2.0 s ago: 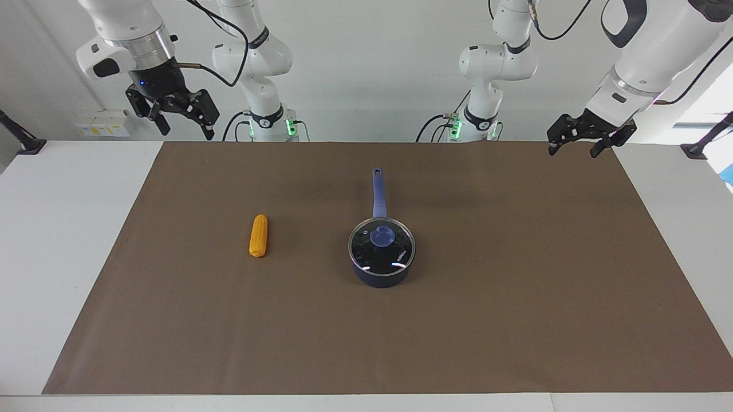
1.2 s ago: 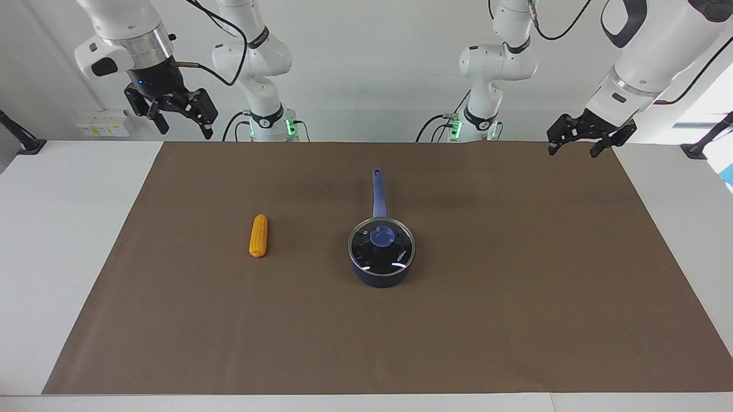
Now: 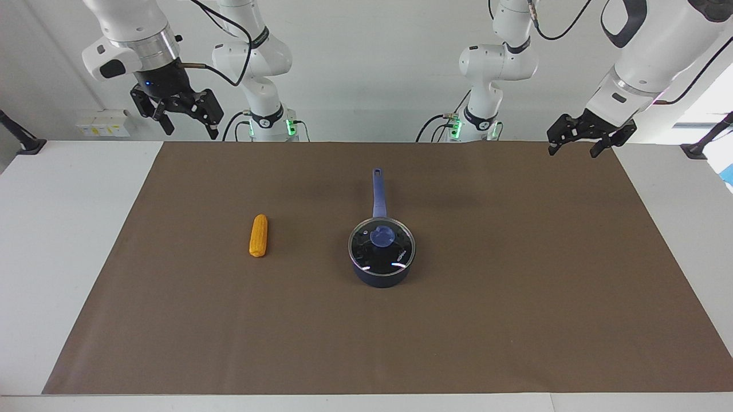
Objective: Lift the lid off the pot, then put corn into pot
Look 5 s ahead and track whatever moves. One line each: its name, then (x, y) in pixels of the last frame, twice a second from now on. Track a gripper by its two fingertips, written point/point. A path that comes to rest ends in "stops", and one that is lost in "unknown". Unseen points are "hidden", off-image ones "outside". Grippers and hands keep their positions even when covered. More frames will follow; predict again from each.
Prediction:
robot's left gripper: (554, 152)/(593, 154) (550, 152)/(589, 154) (529, 159)/(569, 162) (500, 176)/(539, 179) (463, 195)/(500, 196) (422, 215)/(456, 214) (395, 227)/(429, 222) (379, 233)/(412, 226) (368, 236)/(401, 230) (369, 243)/(402, 236) (369, 244)/(399, 238)

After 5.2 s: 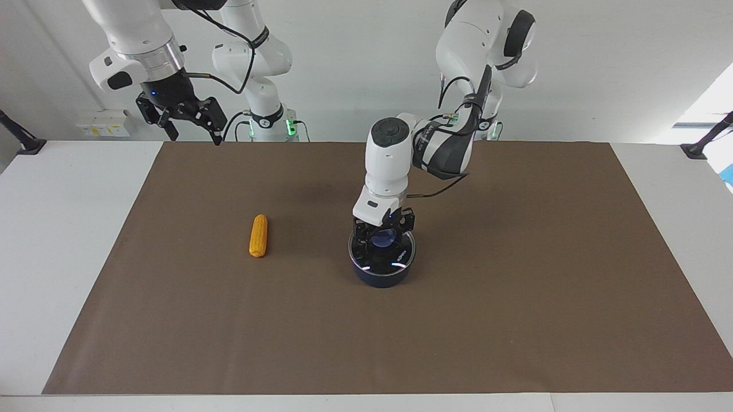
glass lid with blue knob: (381, 245) (381, 245) (381, 245) (381, 245) (382, 245) (383, 245) (389, 242) (415, 238) (470, 239) (526, 240) (560, 243)
robot's left gripper: (368, 247)/(397, 241) (369, 249)/(398, 243) (370, 249)/(397, 243) (370, 249)/(397, 243) (371, 248)/(395, 243) (372, 249)/(395, 244) (378, 248)/(393, 245) (405, 244)/(421, 240) (463, 244)/(480, 241) (525, 247)/(541, 245) (556, 249)/(572, 248)
robot's right gripper: (176, 137)/(217, 142) (176, 137)/(217, 142) (176, 137)/(217, 142) (176, 137)/(217, 142) (176, 137)/(217, 142) (176, 137)/(217, 142) (175, 140)/(215, 144) (184, 166)/(223, 170) (212, 207)/(245, 211) (236, 218)/(265, 220) (248, 235)/(274, 236)

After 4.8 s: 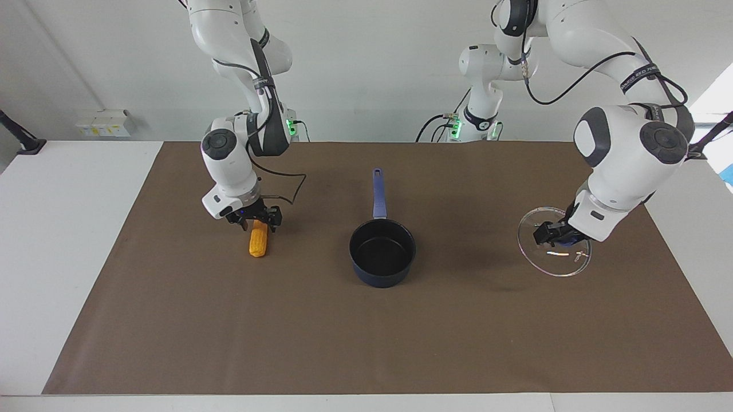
yellow corn cob: (259, 235) (259, 236) (270, 234) (290, 224) (335, 219) (368, 235) (377, 248) (380, 254) stops
robot's right gripper: (247, 229)/(273, 230) (252, 236)/(273, 237) (253, 240)/(265, 240) (280, 225)/(293, 224) (330, 215)/(343, 216) (367, 233)/(379, 236) (375, 243)/(387, 247) (377, 248)/(389, 252) (374, 249)/(388, 255) (368, 244)/(395, 253) (325, 218)/(357, 230)

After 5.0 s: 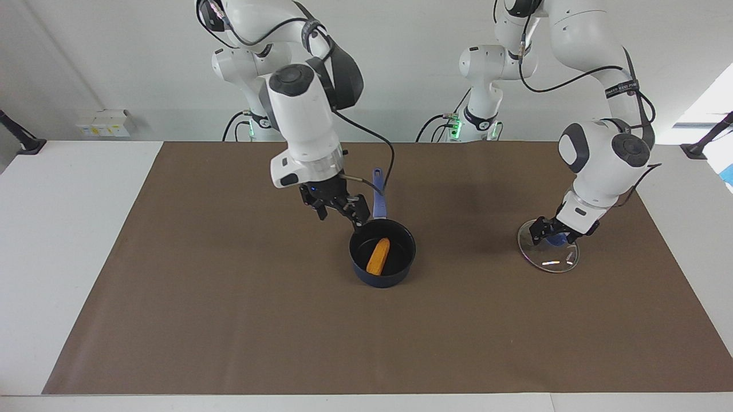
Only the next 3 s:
robot's left gripper: (537, 244)/(569, 242) (531, 234)/(565, 233) (540, 210)/(576, 209) (563, 181)/(600, 181) (563, 162)/(601, 162) (567, 144)/(606, 145) (567, 145)/(605, 146)
robot's right gripper: (323, 218)/(356, 229) (227, 185)/(263, 192) (172, 148)/(212, 154) (160, 126)/(202, 132) (163, 128)/(205, 135) (167, 127)/(208, 132) (170, 128)/(211, 132)

